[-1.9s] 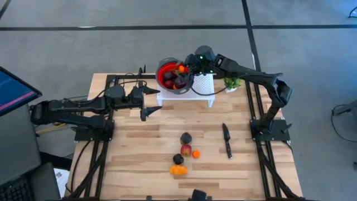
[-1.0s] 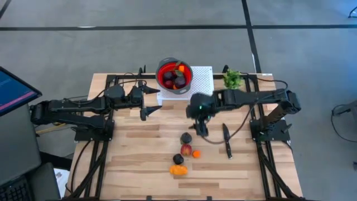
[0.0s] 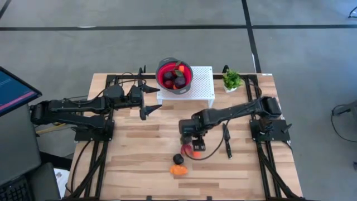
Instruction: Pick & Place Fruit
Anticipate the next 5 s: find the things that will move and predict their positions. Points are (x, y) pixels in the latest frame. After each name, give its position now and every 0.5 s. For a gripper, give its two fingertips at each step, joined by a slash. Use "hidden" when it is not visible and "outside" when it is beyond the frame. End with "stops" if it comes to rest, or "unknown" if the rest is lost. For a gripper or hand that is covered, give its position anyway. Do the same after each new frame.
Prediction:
robot's right gripper: (195, 143)/(194, 134) (193, 140)/(193, 131) (191, 146)/(189, 136) (192, 150)/(190, 140) (195, 158)/(193, 148) (196, 159)/(195, 150) (195, 157)/(194, 148) (195, 155)/(194, 148) (195, 154)/(194, 149) (195, 154)/(195, 150) (189, 146)/(188, 141)

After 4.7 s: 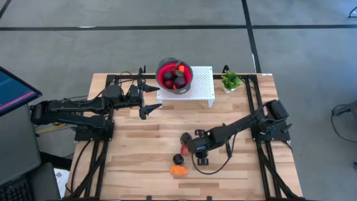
small orange tangerine: hidden hidden (177, 76) (182, 68) (183, 70) (184, 72) (185, 75) stops
robot's right gripper: (195, 154)/(194, 149) (181, 126)/(180, 120) (174, 75)/(175, 69) (180, 73)/(182, 69) (180, 75)/(184, 69) (177, 74)/(181, 66) (184, 114)/(183, 105) (182, 147)/(181, 140) (182, 143)/(186, 135) (181, 141)/(186, 133) (179, 138)/(185, 130)

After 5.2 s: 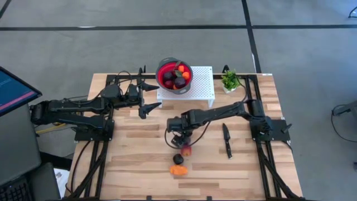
red apple: (186, 150) (186, 150) (186, 150) (186, 151) (187, 152) (188, 154) stops
robot's right gripper: (179, 141)/(186, 132) (179, 142)/(187, 133) (179, 142)/(187, 134) (180, 143)/(187, 136) (181, 144)/(187, 137) (185, 146)/(193, 137) (187, 147)/(194, 137) (187, 146)/(193, 138) (188, 144)/(194, 136) (187, 136)/(192, 127) (183, 111)/(188, 101)

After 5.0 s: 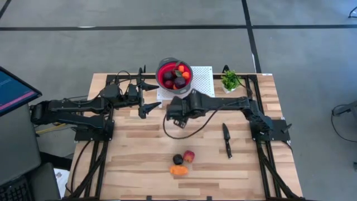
dark avocado: hidden hidden hidden (174, 76) (172, 77) (170, 78) stops
robot's right gripper: (183, 111)/(188, 101) (181, 82)/(188, 73) (172, 76)/(178, 67) (171, 73)/(177, 64) (169, 77)/(176, 65) (172, 89)/(177, 75) (176, 117)/(178, 100) (182, 132)/(184, 113) (214, 109)/(218, 89) (239, 102)/(245, 87) (221, 109)/(229, 94)

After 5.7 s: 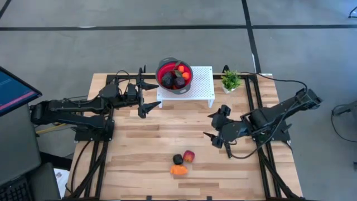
red apple: (189, 156) (189, 156) (189, 156) (189, 156) (189, 156) (189, 156) (189, 156) hidden hidden hidden (185, 113)
robot's right gripper: (204, 132)/(208, 117) (199, 130)/(204, 115) (194, 150)/(194, 133) (192, 158)/(190, 142) (192, 164)/(188, 149) (193, 161)/(188, 147) (191, 165)/(186, 151) (190, 164)/(185, 151) (191, 162)/(187, 152) (191, 151)/(189, 141) (185, 118)/(185, 107)

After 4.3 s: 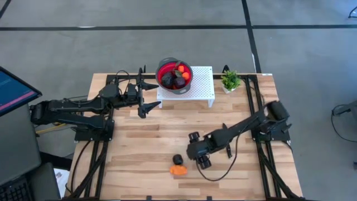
red apple: hidden (188, 126) (185, 93) (184, 77) (182, 70) (181, 69) (180, 69) (176, 71) stops
robot's right gripper: (193, 158)/(190, 149) (188, 132)/(187, 121) (182, 98)/(185, 87) (181, 77)/(185, 68) (178, 73)/(183, 64) (178, 74)/(183, 64) (177, 74)/(183, 63) (176, 73)/(183, 60) (178, 80)/(184, 66) (188, 110)/(190, 96) (208, 111)/(208, 105)

